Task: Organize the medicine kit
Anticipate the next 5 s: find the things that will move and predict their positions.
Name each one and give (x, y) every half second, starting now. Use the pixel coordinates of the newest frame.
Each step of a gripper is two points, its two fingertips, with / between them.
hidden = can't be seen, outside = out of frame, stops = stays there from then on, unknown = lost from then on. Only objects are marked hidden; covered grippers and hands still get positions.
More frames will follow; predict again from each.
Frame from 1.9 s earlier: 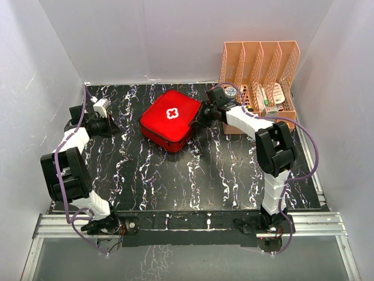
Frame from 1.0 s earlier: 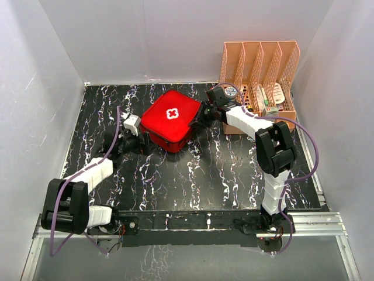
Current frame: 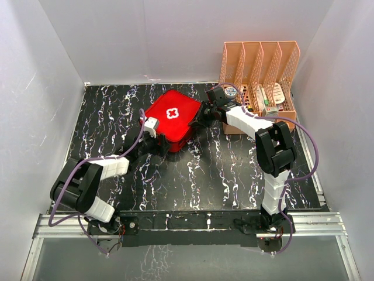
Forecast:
red first aid kit case: (171, 121) (172, 119) (173, 117) (174, 116) (175, 115) stops
robot's left gripper: (160, 141)/(171, 145) (163, 139)/(170, 141) (168, 138)/(168, 139) (169, 138)/(170, 138) (169, 136)/(175, 138) (170, 133)/(170, 133) (168, 133)/(168, 133) (163, 129)/(169, 131) (162, 131)/(171, 134) (165, 130)/(172, 132) (164, 133)/(171, 136)
robot's right gripper: (189, 125)/(190, 126) (189, 123)/(190, 124) (190, 121)/(191, 122) stops

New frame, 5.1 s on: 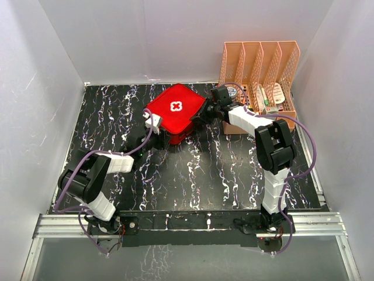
robot's left gripper: (164, 133)/(171, 136) (167, 133)/(168, 134) (163, 131)/(164, 131) (150, 124)/(150, 125) (145, 120)/(149, 122) (152, 127)/(159, 131) (158, 128)/(162, 130) (160, 127)/(162, 129) (161, 127)/(163, 128) (162, 127)/(162, 127) (154, 123)/(154, 123)

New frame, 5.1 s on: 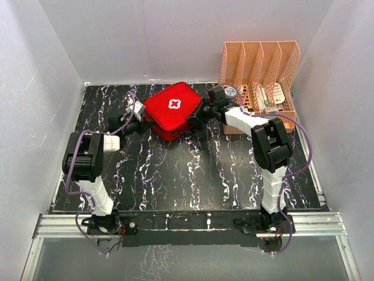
red first aid kit case: (174, 111) (176, 113) (179, 114) (184, 112) (185, 111) (183, 114) (187, 112) (190, 112) (185, 117) (179, 119) (167, 127)
robot's left gripper: (153, 122)/(154, 123) (160, 127)/(160, 127) (170, 133)/(170, 134) (177, 130)/(178, 130) (175, 129)/(175, 130) (151, 119)/(151, 120) (153, 112)/(154, 112) (157, 107)/(157, 107) (156, 106)/(156, 106) (149, 107)/(150, 107) (145, 103)/(148, 106)
robot's right gripper: (187, 120)/(188, 121) (187, 121)/(191, 123) (190, 122)/(195, 125) (190, 126)/(195, 129) (192, 129)/(193, 130) (191, 131)/(193, 132) (192, 130)/(193, 131) (191, 131)/(193, 132) (179, 138)/(181, 139) (169, 141)/(170, 141) (165, 142)/(169, 143)

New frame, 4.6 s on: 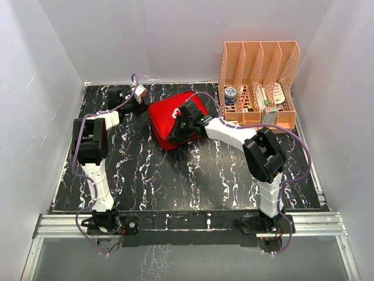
red first aid kit case: (178, 120) (164, 129) (150, 138) (150, 138) (150, 138) (150, 138) (150, 138) (152, 135) (156, 131) (157, 131) (163, 131)
robot's left gripper: (149, 106)/(149, 107) (140, 100)/(147, 105) (135, 97)/(144, 103) (109, 79)/(124, 82) (116, 129)/(121, 128) (120, 145)/(122, 145) (115, 152)/(116, 152) (119, 148)/(120, 147) (126, 126)/(127, 125) (130, 123)/(131, 122) (120, 125)/(136, 120)
robot's right gripper: (167, 141)/(169, 141) (163, 146)/(167, 147) (150, 161)/(162, 162) (160, 120)/(175, 124) (177, 108)/(190, 111) (177, 120)/(190, 122) (176, 121)/(188, 122) (177, 121)/(189, 123) (184, 132)/(197, 133) (185, 135)/(199, 136) (191, 136)/(207, 137)

